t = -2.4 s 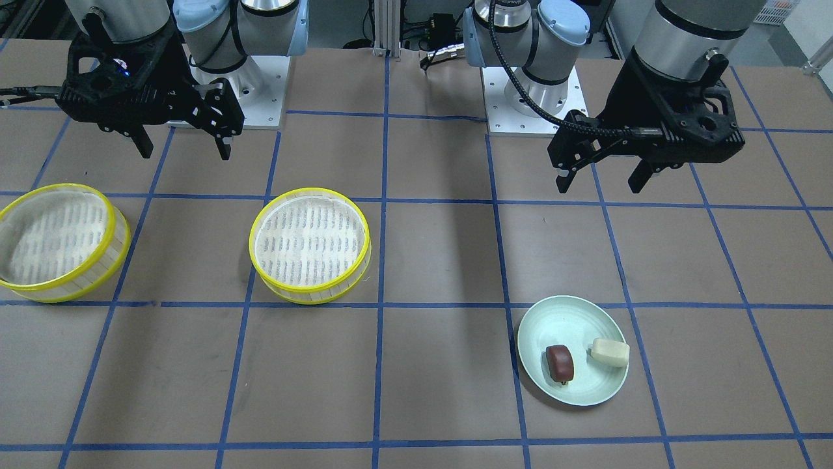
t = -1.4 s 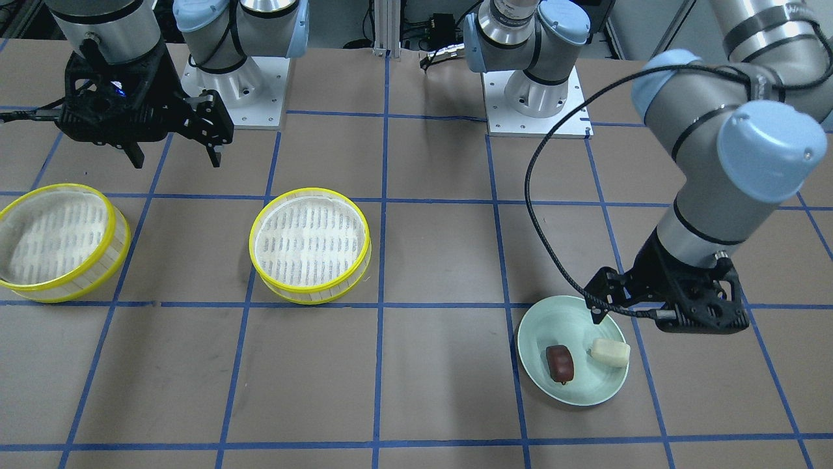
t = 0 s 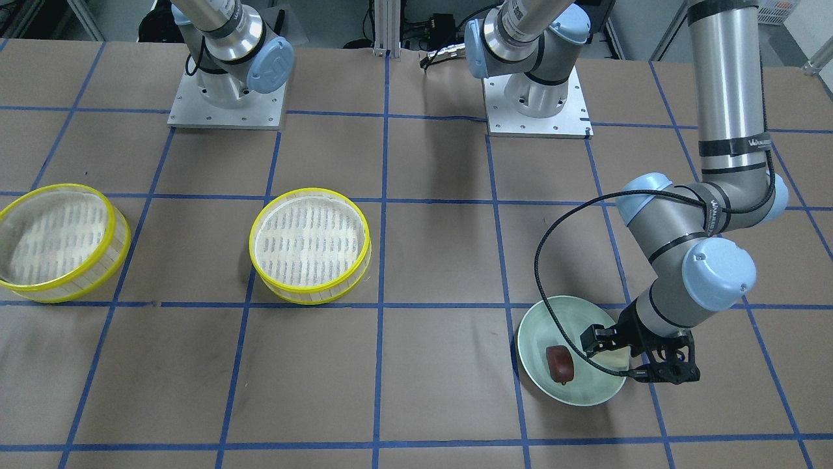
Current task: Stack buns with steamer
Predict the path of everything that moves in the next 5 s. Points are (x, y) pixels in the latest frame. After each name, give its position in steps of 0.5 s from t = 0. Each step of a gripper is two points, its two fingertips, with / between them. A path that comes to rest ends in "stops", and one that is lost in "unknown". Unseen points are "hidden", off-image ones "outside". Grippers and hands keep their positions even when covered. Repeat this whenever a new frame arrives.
white bun: (612, 356) (583, 341) (554, 327) (525, 312) (432, 276) (332, 238) (332, 240) (334, 242) (336, 244) hidden hidden
yellow-rimmed steamer tray: (60, 242) (59, 242) (59, 241) (59, 241) (67, 237) (75, 232) (145, 230) (216, 229) (266, 228) (290, 228) (308, 228)
robot's left gripper: (629, 352)/(588, 353) (612, 353)/(599, 354) (601, 346)/(594, 346) (535, 308)/(528, 309) (409, 261)/(402, 262) (335, 233)/(325, 234) (336, 231)/(301, 236) (375, 232)/(321, 237) (482, 248)/(423, 251) (567, 291)/(513, 294) (598, 331)/(548, 333)
robot's right gripper: outside (3, 261)/outside (3, 265)/outside outside outside (2, 248)/outside (46, 237)/(41, 237) (136, 226)/(130, 225) (222, 221)/(216, 221) (241, 228)/(236, 229) (248, 233)/(243, 233)

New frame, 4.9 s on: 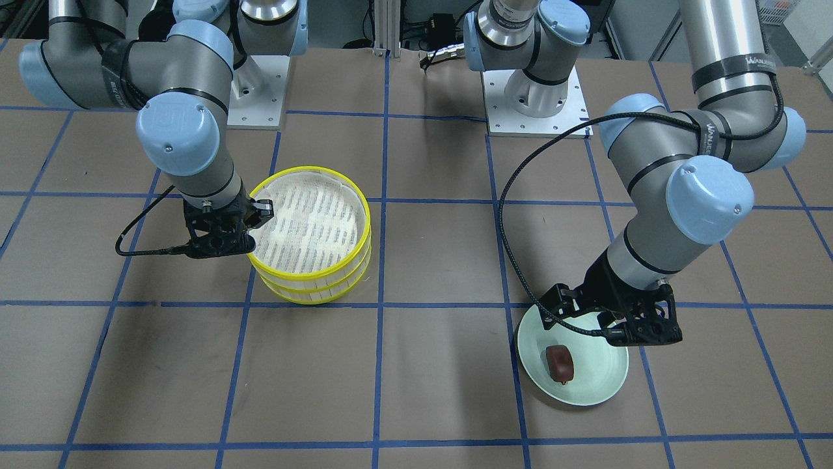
brown bun: (560, 363) (560, 363) (560, 363) (561, 365) (568, 370) (574, 372) (524, 328) (460, 288) (387, 251) (329, 230) (301, 238)
robot's left gripper: (595, 323)/(544, 325) (598, 350)/(549, 352) (587, 361)/(541, 363) (582, 358)/(539, 361) (574, 366)/(548, 368) (570, 369)/(564, 369) (538, 339)/(533, 339) (442, 272)/(436, 272) (360, 234)/(355, 234) (337, 224)/(315, 226) (352, 216)/(299, 219)
robot's right gripper: (247, 232)/(242, 233) (247, 233)/(243, 234) (247, 232)/(242, 233) (247, 232)/(242, 232) (249, 231)/(235, 233) (260, 233)/(216, 237) (241, 219)/(178, 220) (212, 143)/(134, 141) (217, 121)/(137, 122) stops

